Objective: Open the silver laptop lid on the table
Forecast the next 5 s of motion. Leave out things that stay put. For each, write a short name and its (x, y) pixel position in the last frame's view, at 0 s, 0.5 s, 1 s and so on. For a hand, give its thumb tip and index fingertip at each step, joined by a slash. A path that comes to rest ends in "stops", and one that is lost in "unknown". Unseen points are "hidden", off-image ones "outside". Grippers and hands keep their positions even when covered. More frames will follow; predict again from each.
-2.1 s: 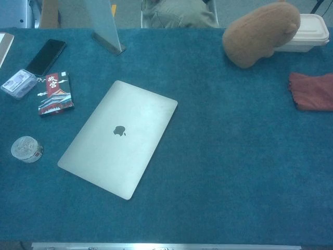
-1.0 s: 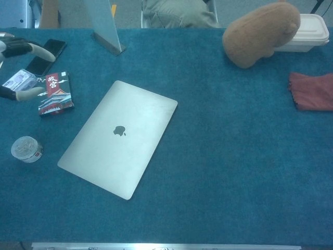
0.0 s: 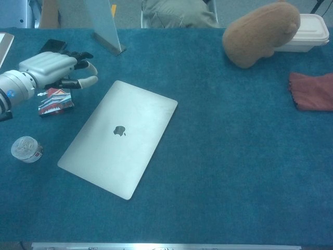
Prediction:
silver laptop: (119, 134) (119, 134) (119, 134) (119, 134) (124, 143) stops
left robot hand: (97, 79)/(96, 74) (108, 85)/(104, 79) (114, 88)/(109, 83) (117, 91)/(110, 88) (128, 99)/(121, 94) (132, 106)/(130, 87) (121, 121)/(130, 86) (109, 146)/(129, 103) (119, 170)/(144, 127) (134, 190)/(164, 149) (146, 197)/(175, 159)

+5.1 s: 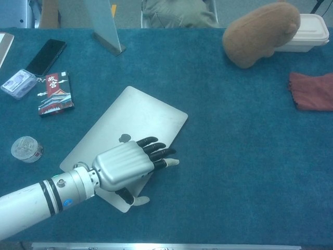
silver laptop: (124, 143) (124, 143) (123, 140) (121, 135) (120, 134) stops
left robot hand: (149, 199)/(178, 162) (146, 197)/(177, 162) (142, 194)/(176, 162) (134, 183)/(170, 155) (131, 178)/(167, 151) (133, 183)/(168, 154) (133, 184)/(169, 155) (133, 186)/(168, 156) (132, 184)/(165, 155) (130, 171)/(160, 139) (135, 131)/(151, 103)

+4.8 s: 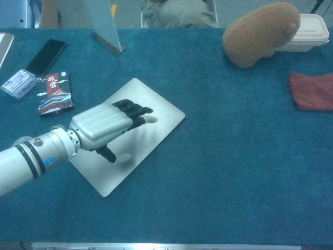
silver laptop: (119, 132) (119, 132) (119, 132) (119, 132) (119, 132) (119, 132) (119, 132) (119, 132) (119, 132) (123, 143) (125, 147)
left robot hand: (131, 156)/(157, 120) (140, 93)/(143, 78) (127, 78)/(123, 77) (128, 83)/(122, 83) (133, 88)/(126, 88) (137, 93)/(130, 92) (137, 93)/(130, 91) (125, 85)/(118, 83) (128, 91)/(121, 90) (135, 101)/(129, 99) (135, 90)/(132, 81)

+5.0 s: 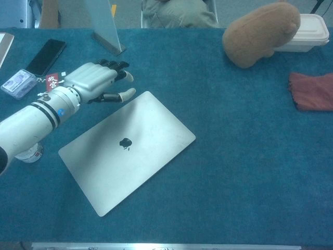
left robot hand: (135, 90)/(132, 81) (104, 56)/(107, 36) (33, 37)/(35, 16) outside outside outside outside outside outside outside outside
right robot hand: outside outside (317, 61)/(317, 0) (257, 103)/(240, 38) (204, 149)/(167, 88) (167, 184)/(118, 132) (145, 203)/(94, 161) (130, 211)/(79, 174) (121, 211)/(71, 174) (116, 207)/(67, 171) (112, 199)/(67, 162)

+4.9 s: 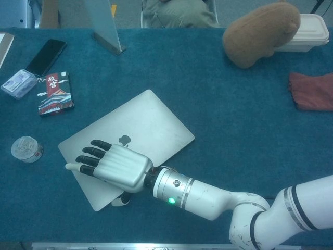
silver laptop: (124, 144) (124, 133) (126, 124) (126, 124) (126, 124) (126, 125) (126, 125) (127, 126) (127, 126) (127, 126) (130, 130)
right robot hand: (112, 203)/(66, 167) (113, 184)/(72, 145) (113, 169)/(79, 127) (124, 89)/(105, 66) (133, 74)/(113, 58) (138, 80)/(120, 67) (140, 81)/(123, 68) (144, 82)/(126, 67) (156, 77)/(138, 63) (153, 78)/(137, 65) (161, 84)/(143, 70)

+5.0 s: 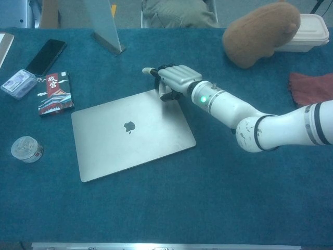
silver laptop: (130, 130) (133, 133) (133, 133) (133, 133) (133, 133) (133, 133) (132, 130) (130, 123) (127, 116) (126, 112) (125, 108)
right robot hand: (161, 84)/(143, 70) (171, 84)/(151, 69) (149, 136)/(122, 86) (143, 165)/(105, 120) (139, 171)/(103, 131) (137, 172)/(103, 134) (133, 166)/(102, 134) (126, 154)/(96, 127) (119, 138)/(87, 109) (117, 126)/(84, 96) (115, 117)/(81, 86)

